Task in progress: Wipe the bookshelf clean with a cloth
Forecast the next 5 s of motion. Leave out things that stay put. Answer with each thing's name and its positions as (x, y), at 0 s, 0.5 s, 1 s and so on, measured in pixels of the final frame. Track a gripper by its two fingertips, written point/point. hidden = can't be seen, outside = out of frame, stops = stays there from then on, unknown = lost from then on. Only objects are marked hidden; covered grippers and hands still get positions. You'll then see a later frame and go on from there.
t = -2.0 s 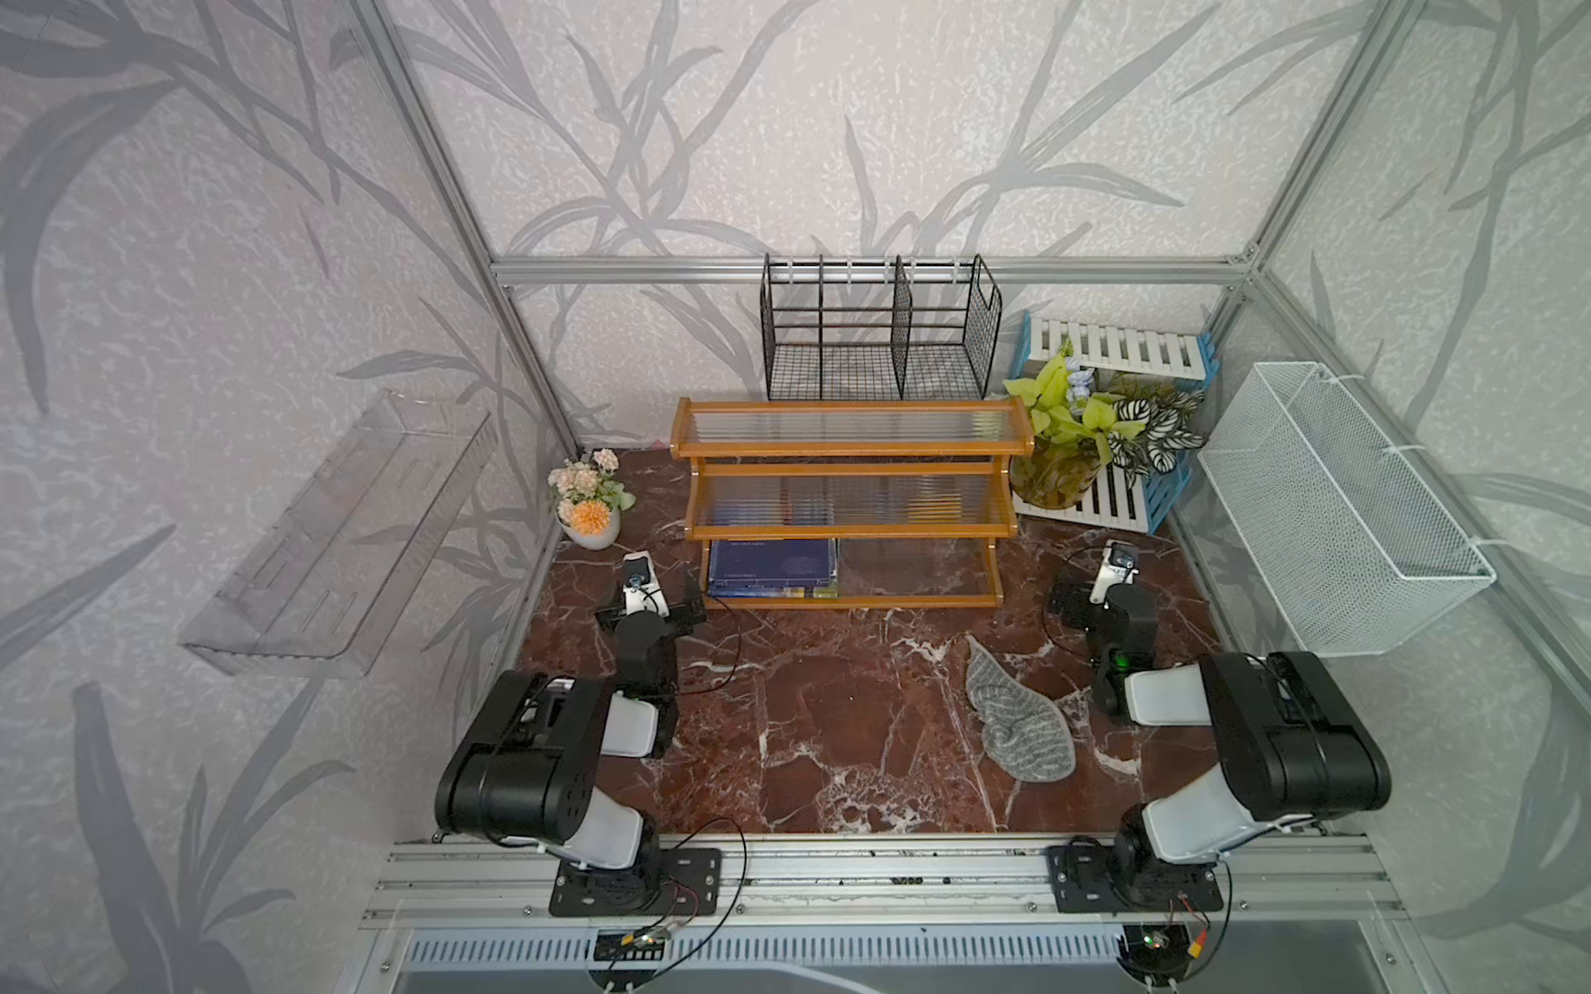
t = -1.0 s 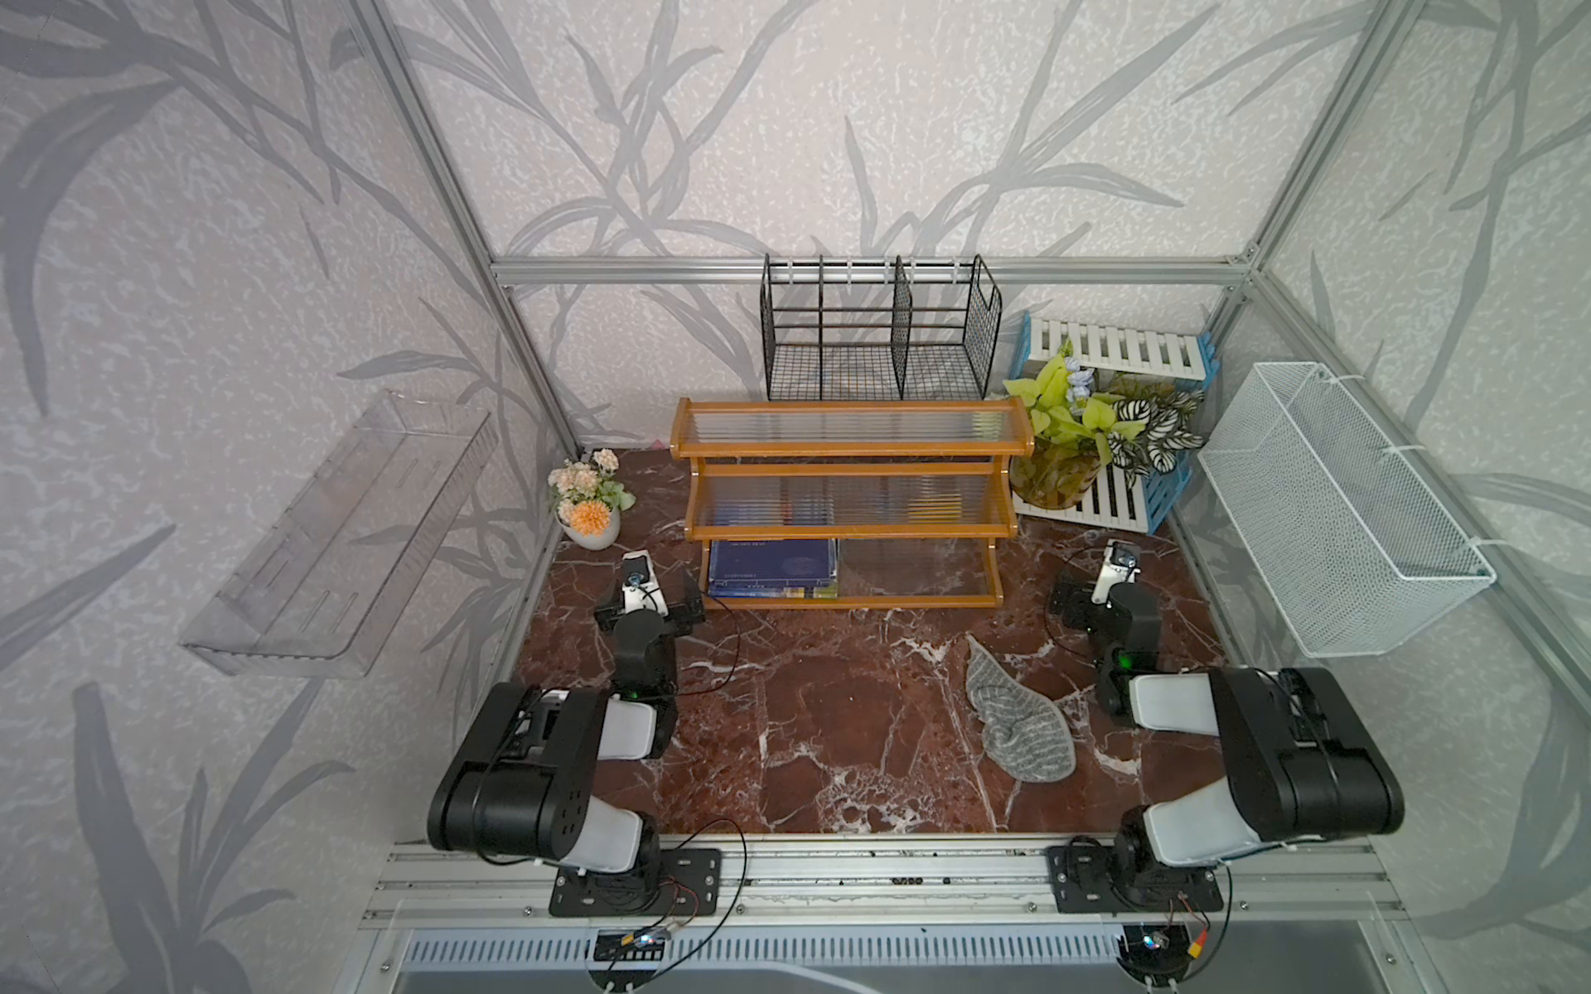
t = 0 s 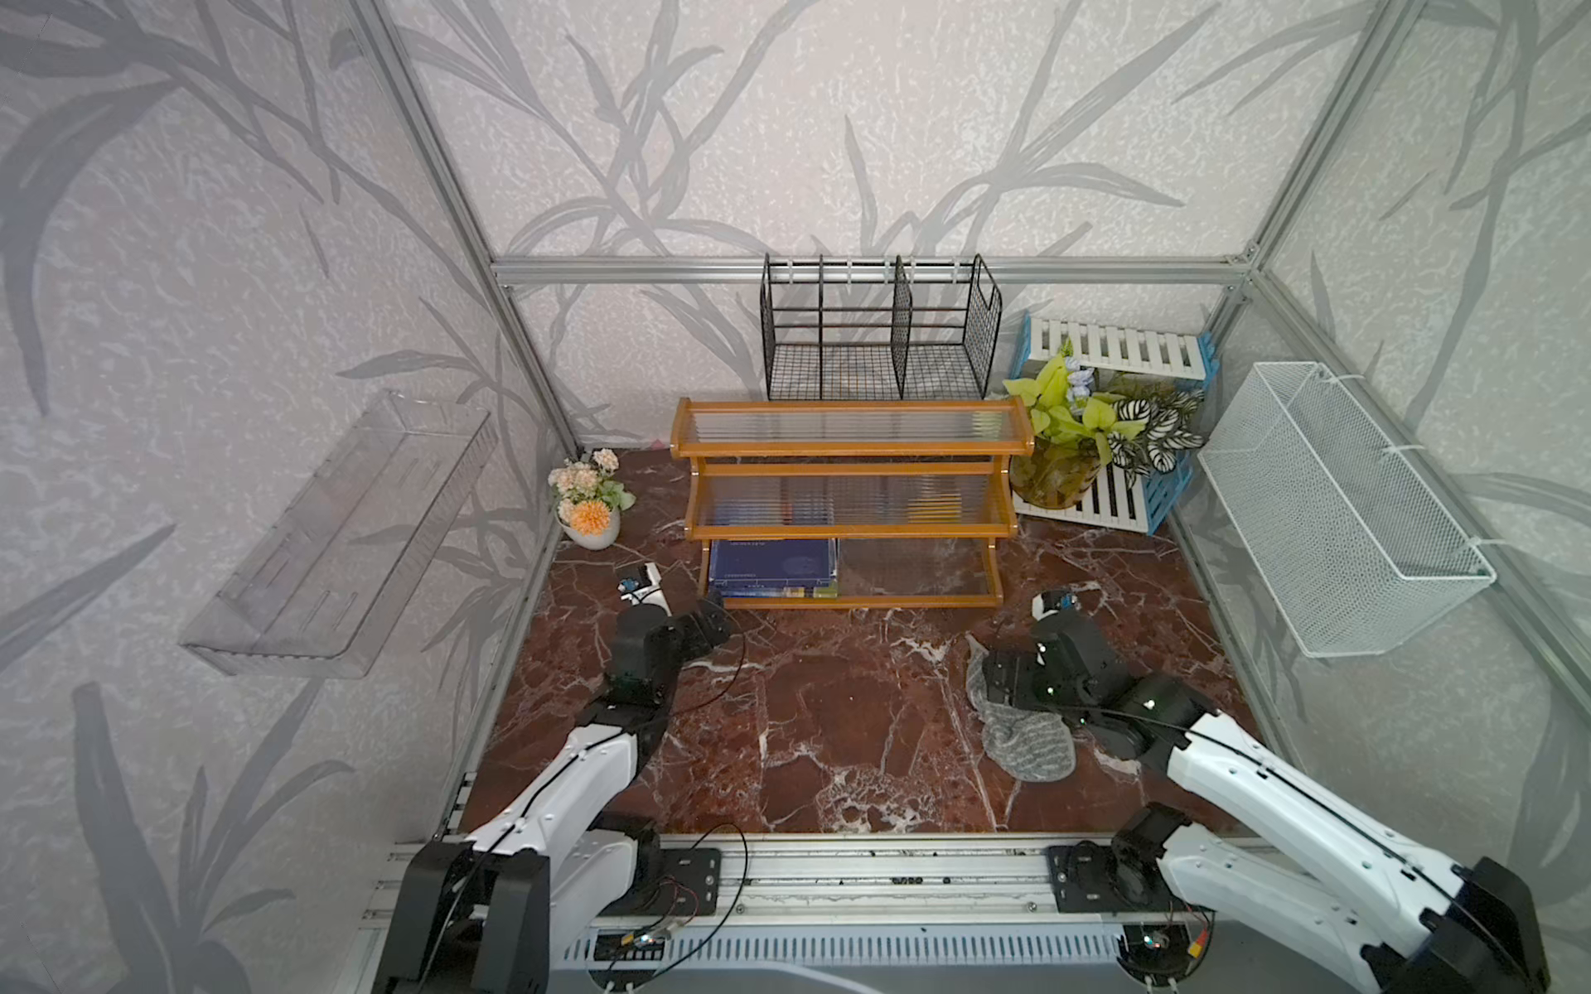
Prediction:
gray cloth: (1019, 718) (1016, 722) (977, 690) (925, 599) (883, 564) (868, 559) stops
left gripper: (686, 609)/(716, 594) (707, 618)/(730, 606) stops
right gripper: (985, 666)/(1044, 644) (974, 691)/(1010, 676) (955, 684)/(974, 675) (922, 621)/(937, 614) (880, 589)/(895, 581) (860, 579)/(875, 572) (855, 572)/(870, 564) (850, 568)/(865, 560) (848, 567)/(863, 559) (842, 574)/(857, 567) (843, 585)/(858, 577)

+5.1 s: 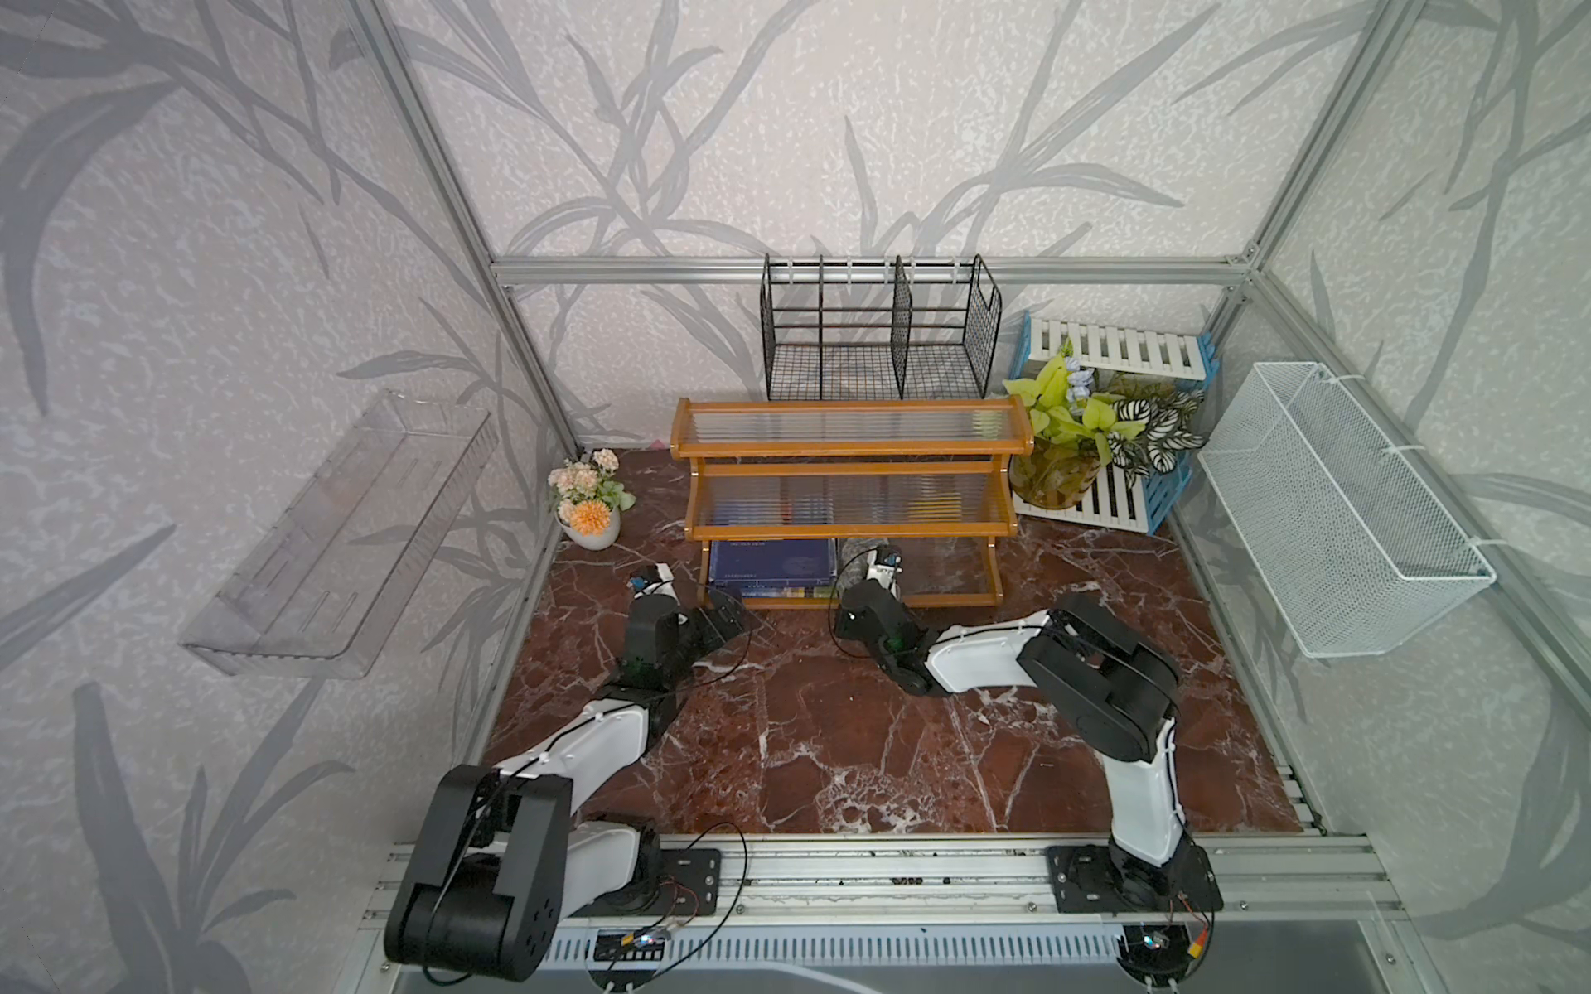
gray cloth: (860, 562) (868, 562) (920, 562) (958, 561) (912, 557) (897, 559) (961, 560) (978, 564) (931, 564) (897, 564) (948, 565)
right gripper: (845, 586)/(860, 579) (855, 586)/(870, 579) (902, 584)/(917, 577) (943, 580)/(958, 573) (898, 575)/(913, 568) (887, 579)/(902, 572) (955, 580)/(970, 572) (975, 582)/(989, 575) (923, 584)/(938, 577) (890, 585)/(905, 578) (940, 590)/(955, 582)

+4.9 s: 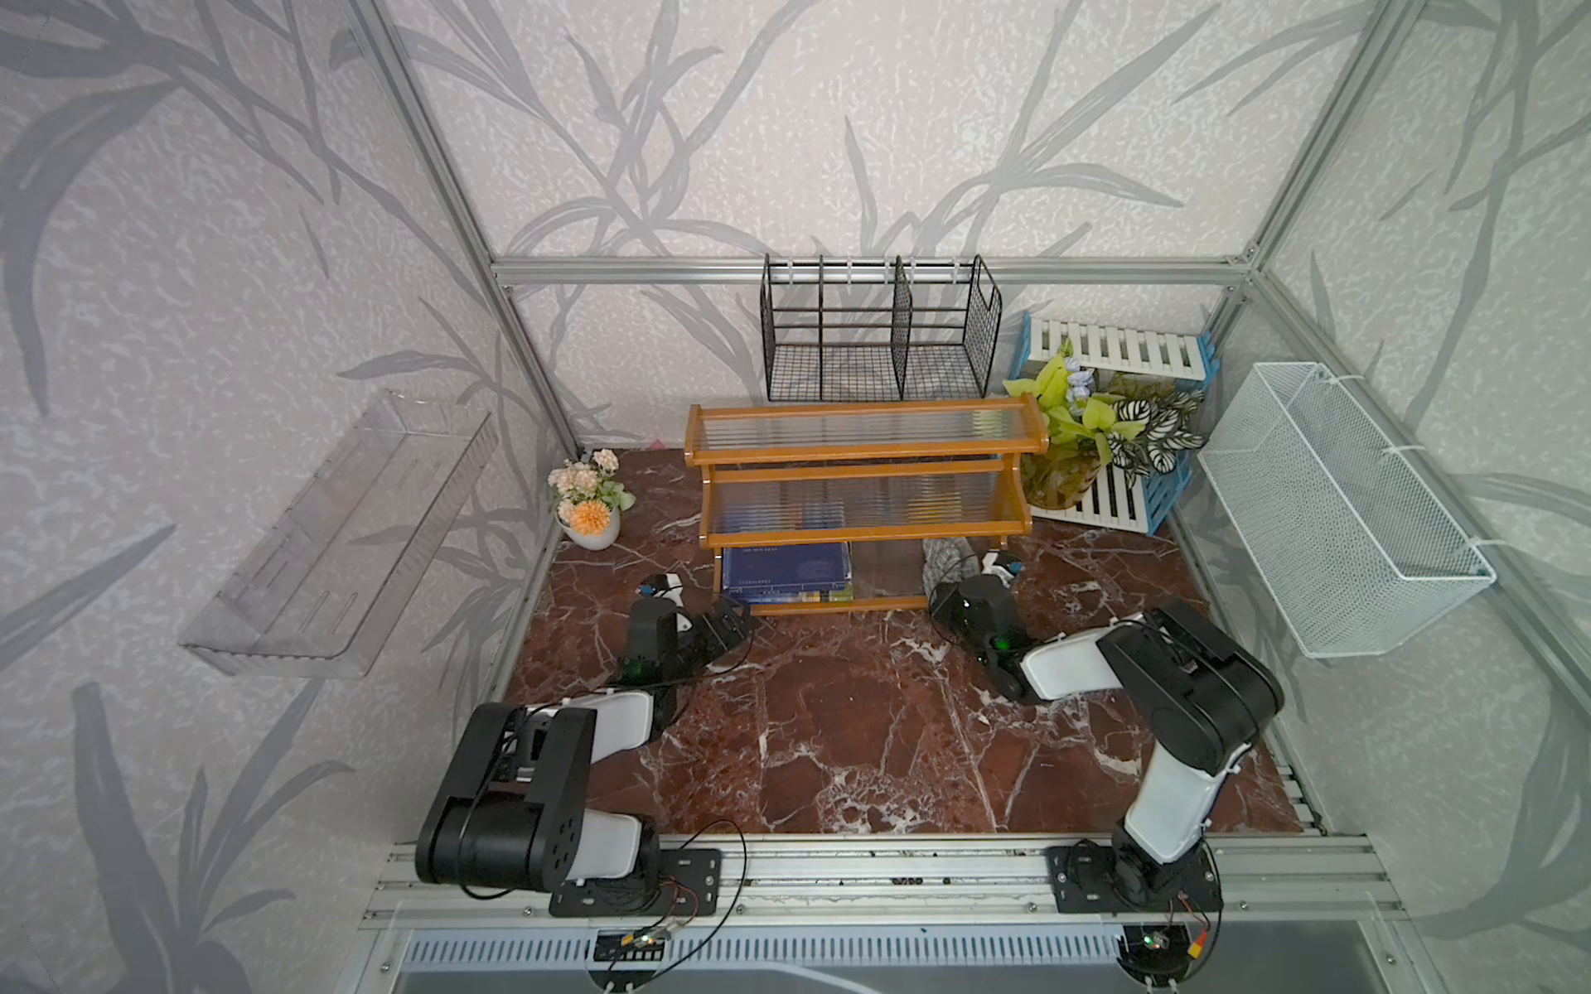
gray cloth: (947, 564) (950, 569) (885, 577) (883, 582) (857, 559) (815, 525) (763, 504) (776, 497) (883, 493) (961, 494) (875, 493)
left gripper: (721, 609)/(741, 599) (721, 609)/(741, 599) (721, 606)/(741, 596) (711, 605)/(729, 593) (704, 599)/(721, 591) (703, 598)/(720, 591) (701, 594)/(718, 586) (703, 589)/(720, 583) stops
right gripper: (940, 589)/(955, 581) (942, 594)/(957, 586) (887, 604)/(900, 594) (888, 605)/(901, 595) (865, 582)/(877, 572) (821, 550)/(834, 541) (763, 532)/(778, 524) (770, 525)/(785, 517) (873, 519)/(888, 511) (947, 518)/(962, 511) (863, 518)/(878, 510)

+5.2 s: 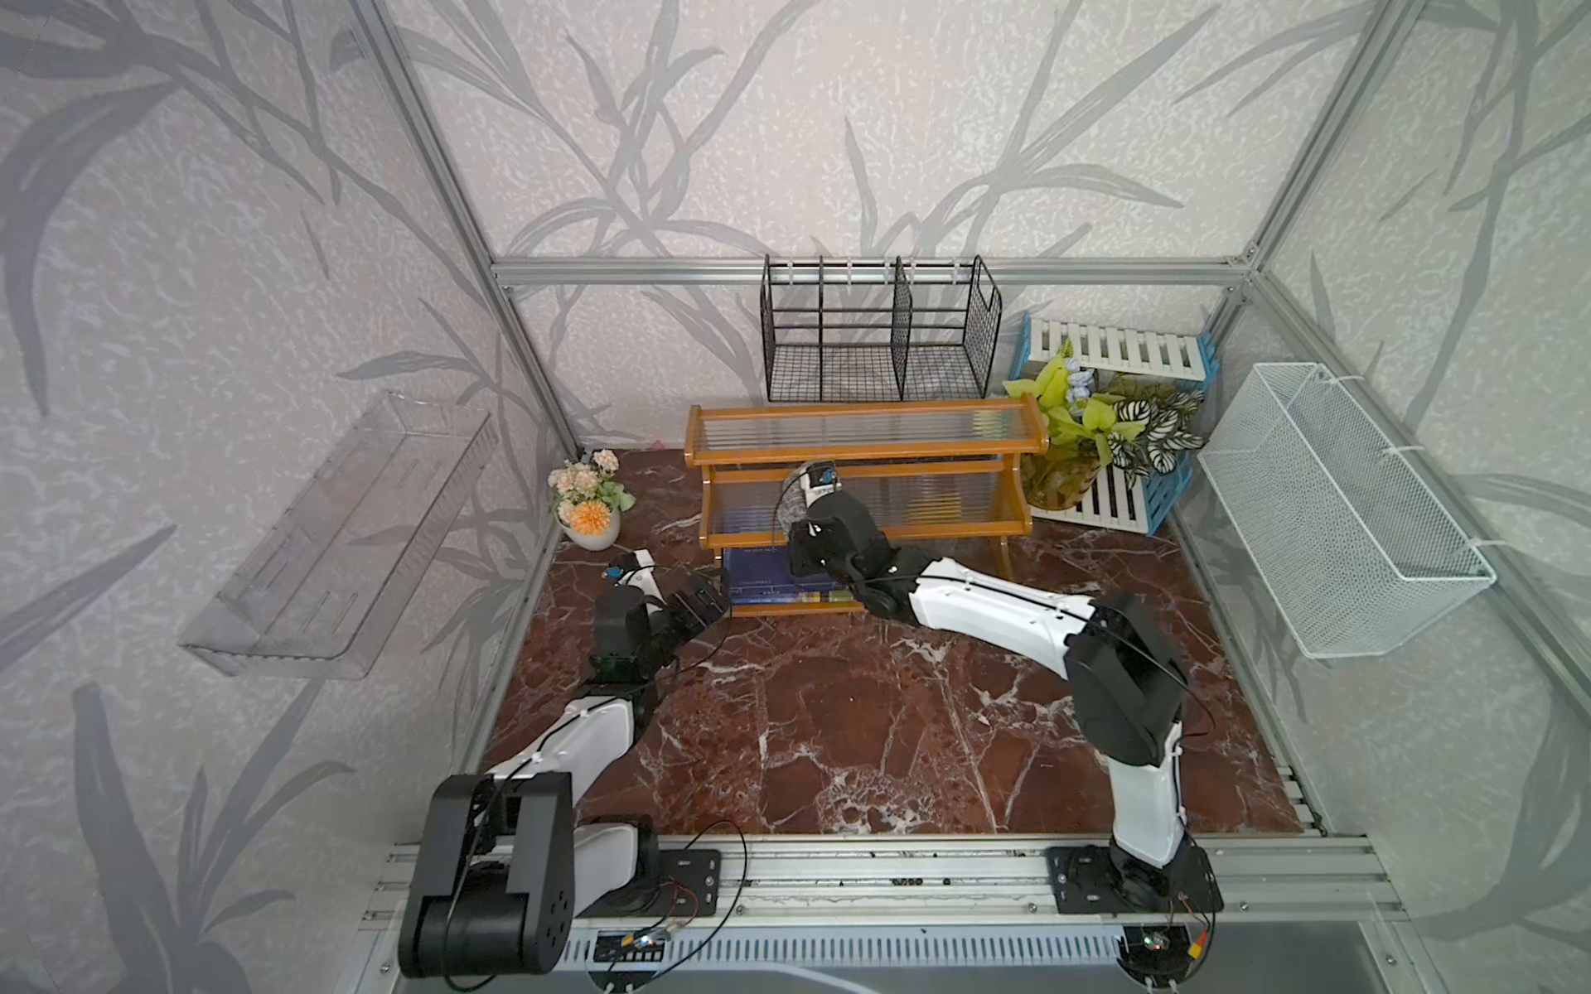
gray cloth: (813, 492) (869, 490) (926, 488) (989, 485) (835, 492) (773, 524) (748, 492) (723, 459) (711, 441) (733, 436) (756, 429)
right gripper: (803, 517)/(818, 509) (858, 513)/(873, 506) (914, 510)/(929, 503) (972, 509)/(987, 502) (833, 519)/(848, 512) (783, 547)/(795, 537) (755, 514)/(769, 504) (728, 482)/(742, 472) (716, 463)/(731, 453) (736, 457)/(751, 447) (749, 445)/(764, 435)

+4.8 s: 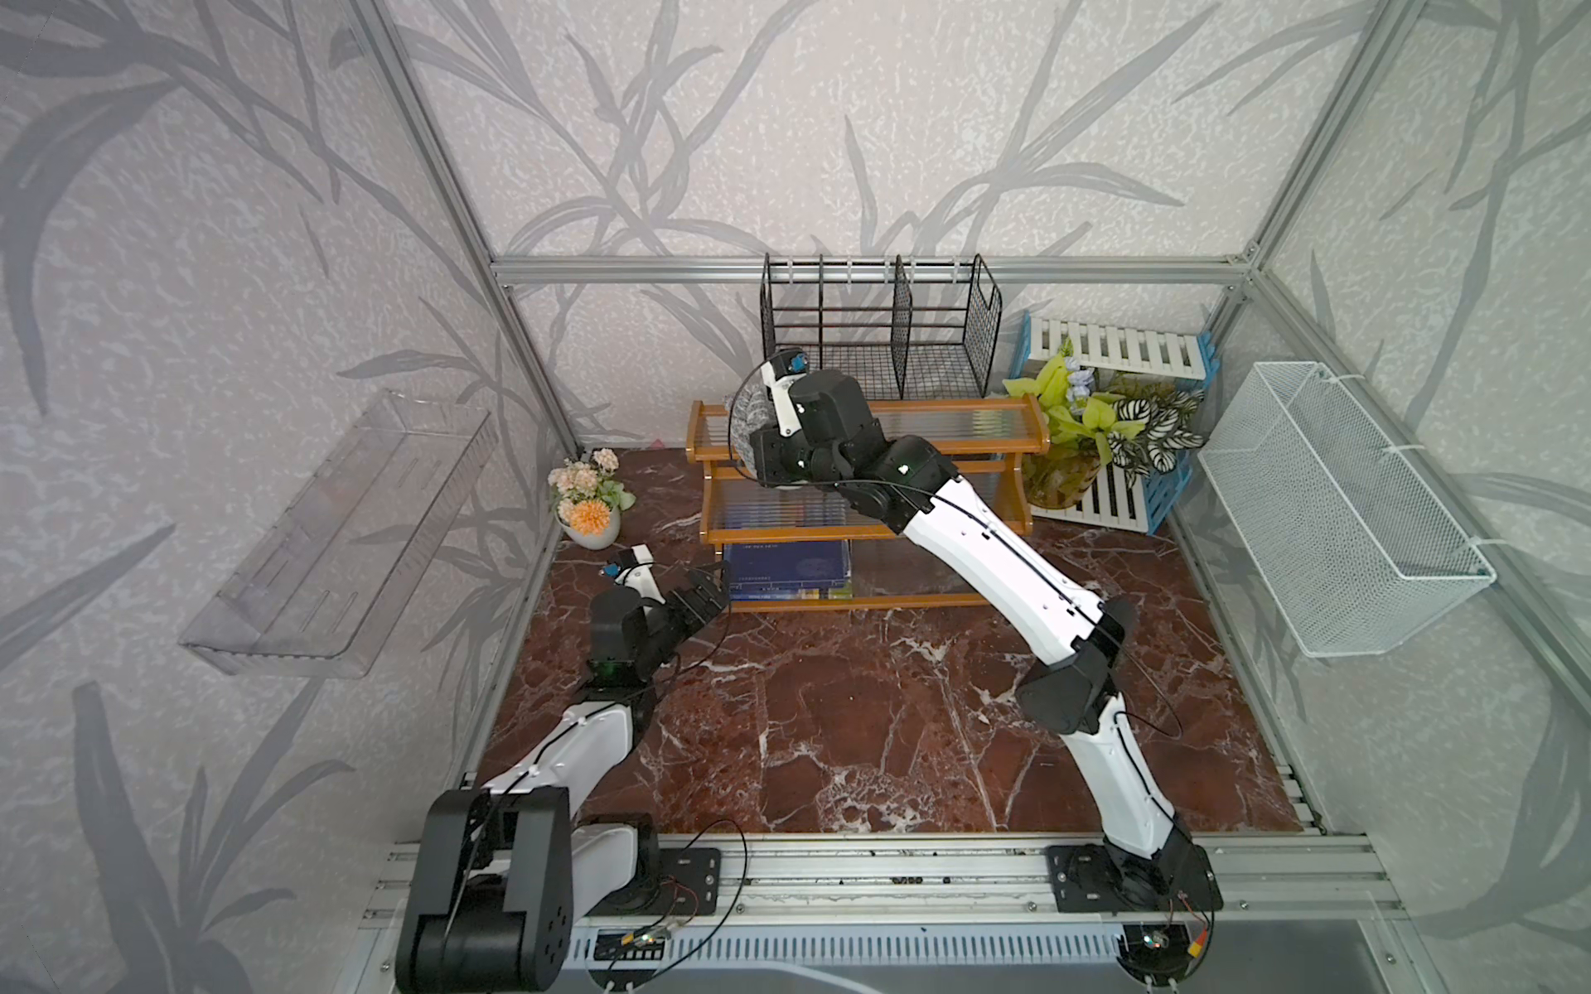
gray cloth: (758, 427) (757, 429) (802, 422) (921, 412) (890, 423) (854, 434) (809, 436) (810, 411) (807, 416) (877, 420) (979, 414)
right gripper: (756, 445)/(771, 435) (748, 444)/(763, 434) (801, 439)/(815, 429) (931, 436)/(946, 426) (890, 444)/(905, 434) (849, 449)/(863, 439) (814, 442)/(827, 432) (815, 419)/(828, 410) (804, 422)/(819, 412) (871, 439)/(886, 429) (967, 436)/(982, 426)

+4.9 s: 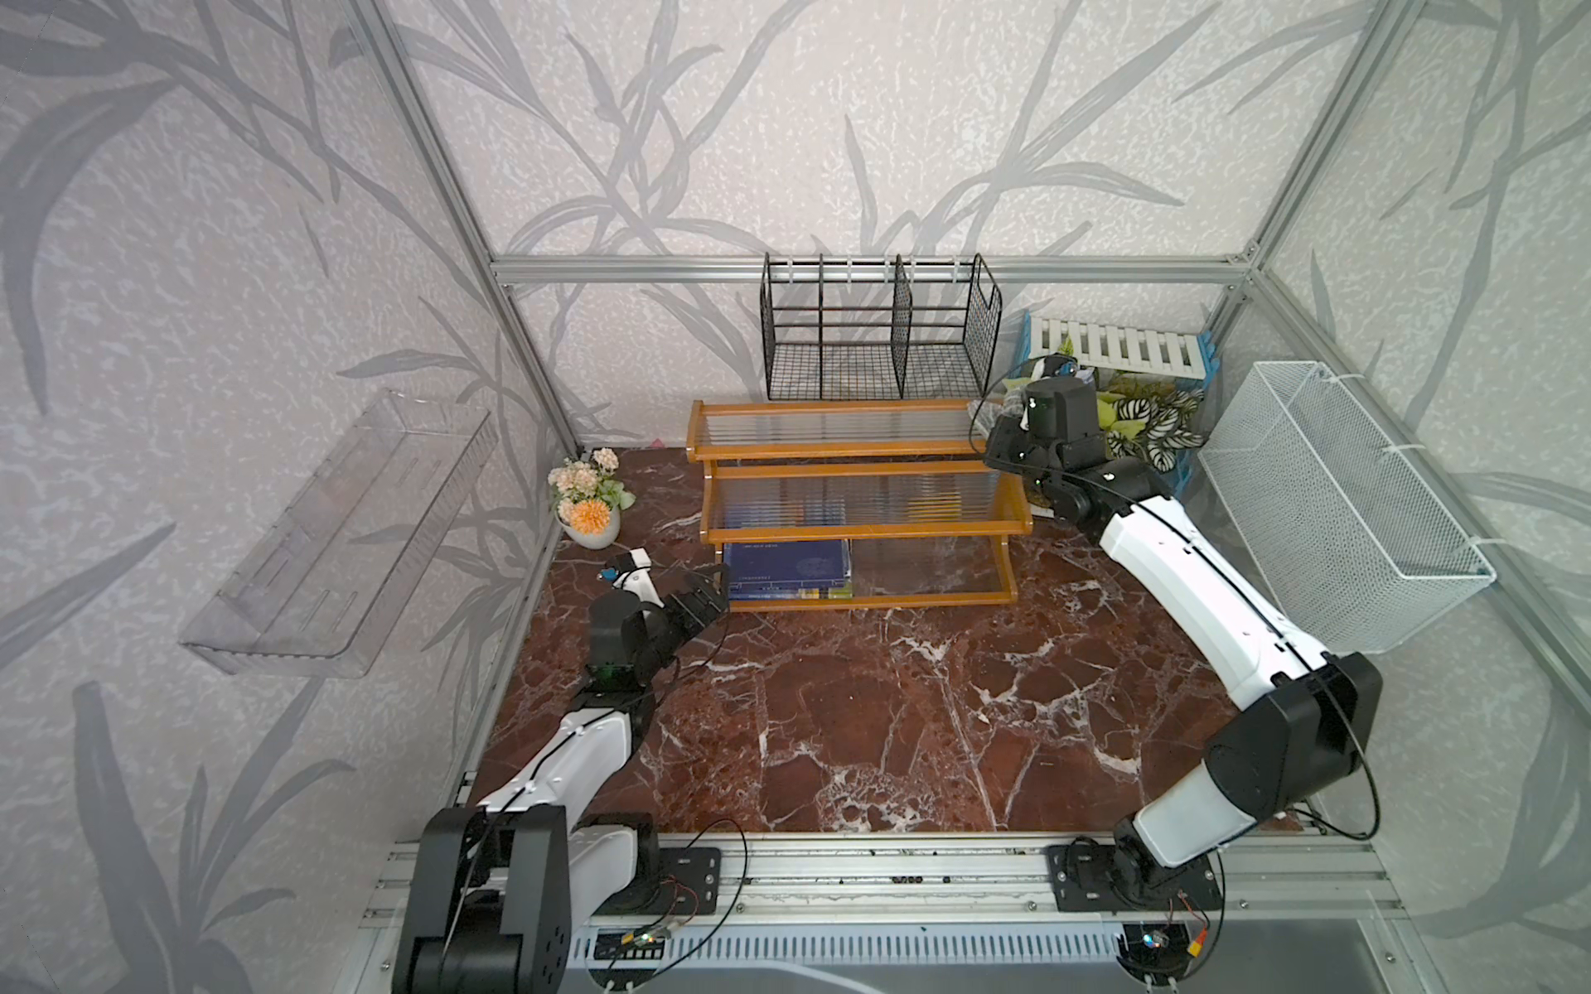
gray cloth: (1007, 413) (868, 417) (768, 427) (852, 447) (937, 466) (1034, 508) (1062, 590) (1059, 606) (1045, 592) (1020, 581) (1008, 567)
right gripper: (994, 435)/(1009, 425) (858, 440)/(873, 430) (758, 442)/(773, 432) (848, 460)/(862, 450) (938, 478)/(951, 468) (1042, 516)/(1054, 506) (1066, 579)/(1078, 569) (1060, 591)/(1070, 581) (1035, 587)/(1043, 576) (1006, 578)/(1013, 566) (994, 563)/(1002, 550)

